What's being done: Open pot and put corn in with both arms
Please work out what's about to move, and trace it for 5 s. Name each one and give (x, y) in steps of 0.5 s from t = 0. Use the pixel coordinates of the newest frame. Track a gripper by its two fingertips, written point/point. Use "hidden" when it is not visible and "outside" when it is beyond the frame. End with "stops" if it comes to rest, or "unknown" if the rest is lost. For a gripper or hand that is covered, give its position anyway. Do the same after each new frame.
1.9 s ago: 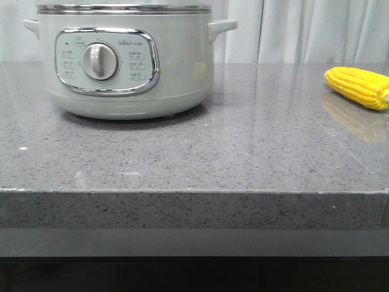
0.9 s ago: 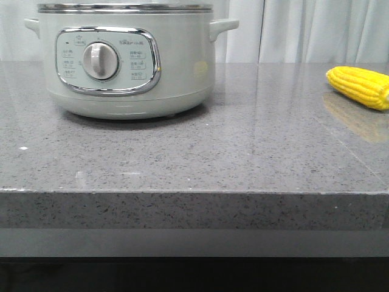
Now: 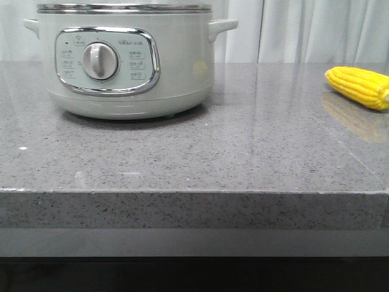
robot's right gripper: outside outside outside outside outside outside outside outside outside outside (363, 71)/outside

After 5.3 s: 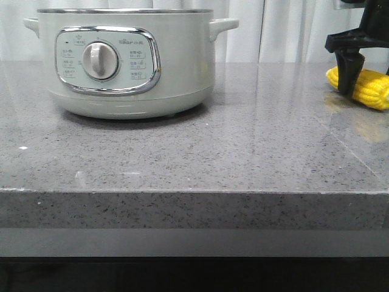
yellow corn cob: (360, 88) (359, 73) (363, 25) hidden hidden (135, 4) hidden hidden hidden hidden hidden
robot's right gripper: (355, 83)/outside (357, 84)/(384, 83) (346, 5)/(372, 10) outside outside outside (147, 24)/(168, 23) (145, 17)/(172, 17) outside outside outside

